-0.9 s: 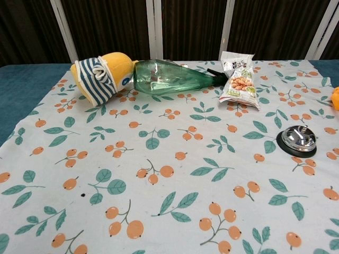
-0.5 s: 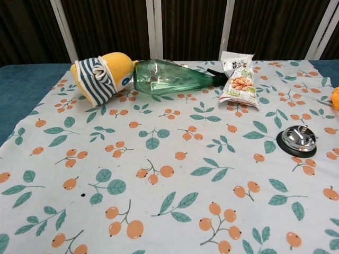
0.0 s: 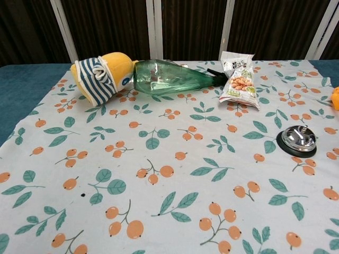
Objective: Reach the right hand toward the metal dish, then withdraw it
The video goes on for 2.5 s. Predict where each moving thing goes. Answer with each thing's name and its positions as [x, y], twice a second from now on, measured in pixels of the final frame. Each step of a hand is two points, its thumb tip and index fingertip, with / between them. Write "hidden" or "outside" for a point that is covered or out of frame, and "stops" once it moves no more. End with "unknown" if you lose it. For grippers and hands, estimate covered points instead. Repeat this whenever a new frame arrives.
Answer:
right robot hand: outside [337, 107]/[297, 87] [308, 122]/[275, 104] [294, 132]/[264, 117] [300, 108]/[266, 89] outside

